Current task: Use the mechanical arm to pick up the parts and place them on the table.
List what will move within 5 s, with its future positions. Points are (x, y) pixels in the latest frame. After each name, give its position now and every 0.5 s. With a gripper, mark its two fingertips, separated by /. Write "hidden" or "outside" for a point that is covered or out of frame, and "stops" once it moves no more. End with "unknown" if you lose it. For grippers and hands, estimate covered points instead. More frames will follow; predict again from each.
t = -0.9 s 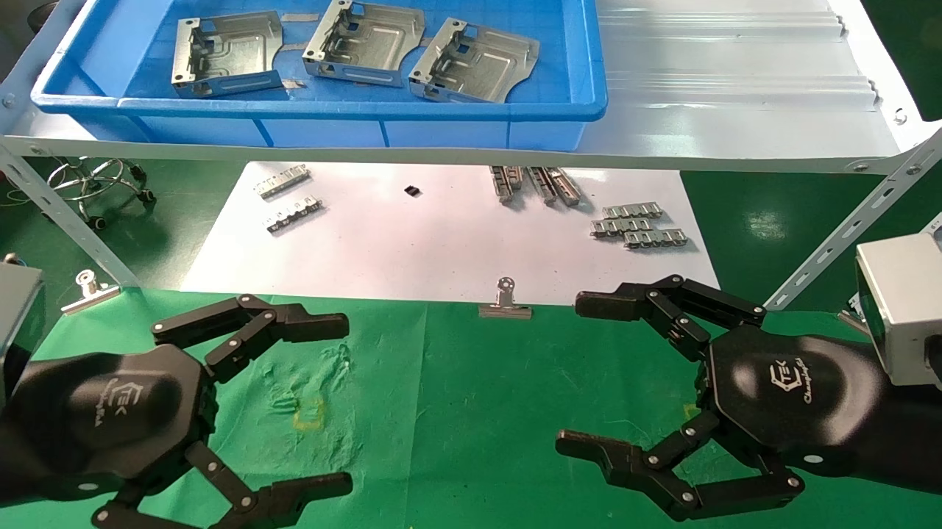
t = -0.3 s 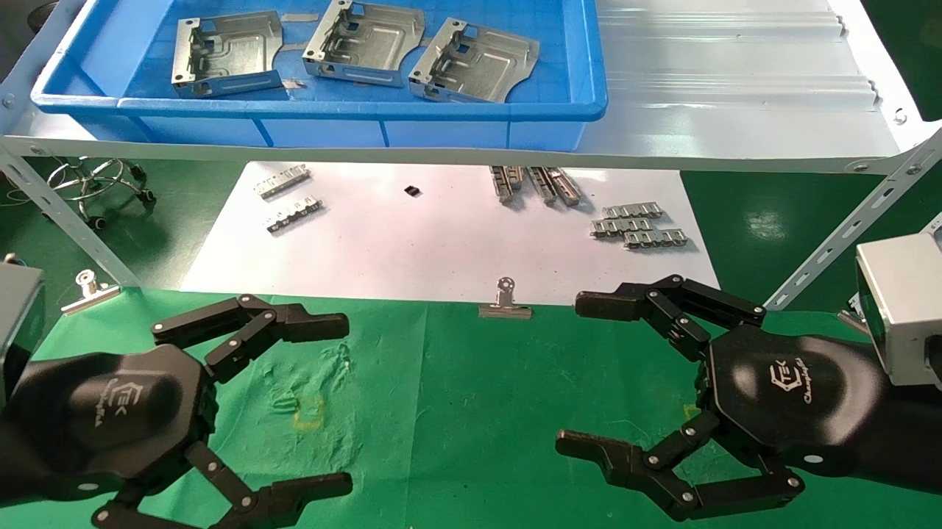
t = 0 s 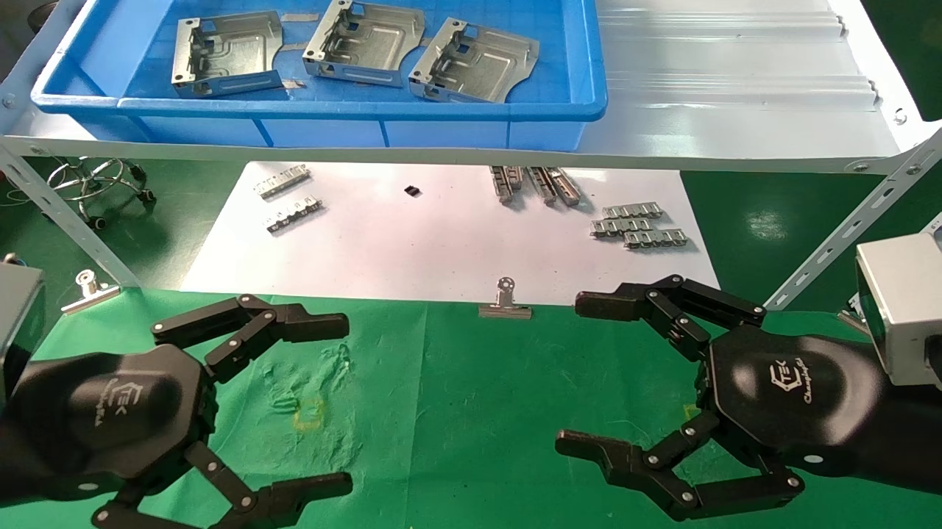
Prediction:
silver metal bracket: (227, 54) (227, 54) (227, 54) (227, 54) (227, 54) (227, 55) (229, 56) (230, 57) (246, 65) (284, 83) (312, 123)
robot's left gripper: (352, 452)/(346, 325) (350, 321)/(328, 221) (341, 108)/(296, 56) (300, 29)/outside (240, 0)/outside (226, 17)/outside (227, 39)/(174, 25) (219, 48)/(187, 39) (196, 16)/(184, 12) outside (298, 67)/(292, 55)
robot's right gripper: (616, 423)/(620, 316) (612, 417)/(616, 319) (599, 393)/(603, 334) (594, 372)/(596, 351) (594, 364)/(594, 358) stops

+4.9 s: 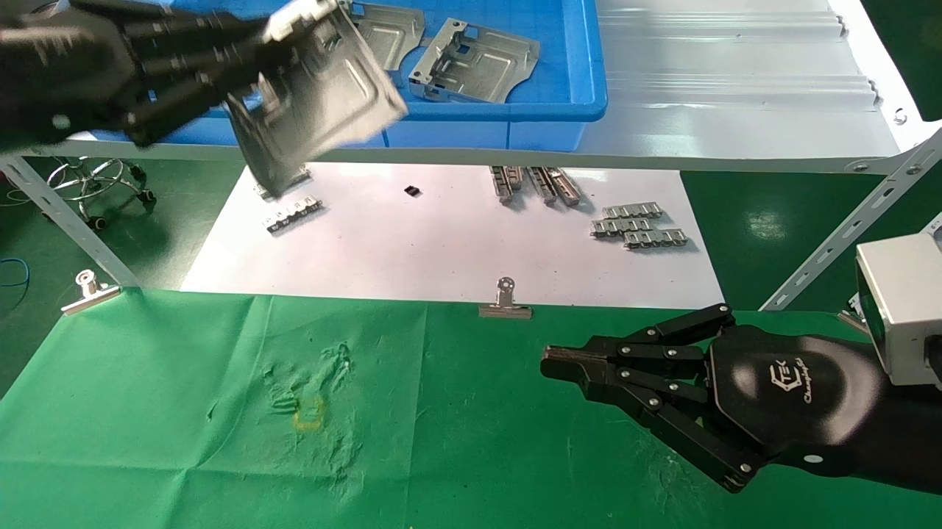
silver metal bracket: (313, 97) (305, 229) (297, 360) (294, 437) (301, 430) stops
robot's left gripper: (284, 29)/(277, 18) (321, 241)/(320, 226) (297, 363)/(298, 352) (301, 395)/(302, 385) (308, 389)/(309, 379) (314, 388)/(314, 365) (330, 408)/(328, 350) (342, 417)/(336, 331) (352, 426)/(344, 324) (355, 446)/(348, 327) (352, 464)/(348, 332)
robot's right gripper: (594, 364)/(594, 358) (594, 364)/(594, 358) (594, 364)/(594, 358) (594, 364)/(594, 358) (594, 364)/(594, 358) (594, 364)/(594, 358) (594, 366)/(594, 357) (595, 381)/(598, 343) (605, 406)/(610, 325) (615, 421)/(619, 317) (617, 423)/(621, 315)

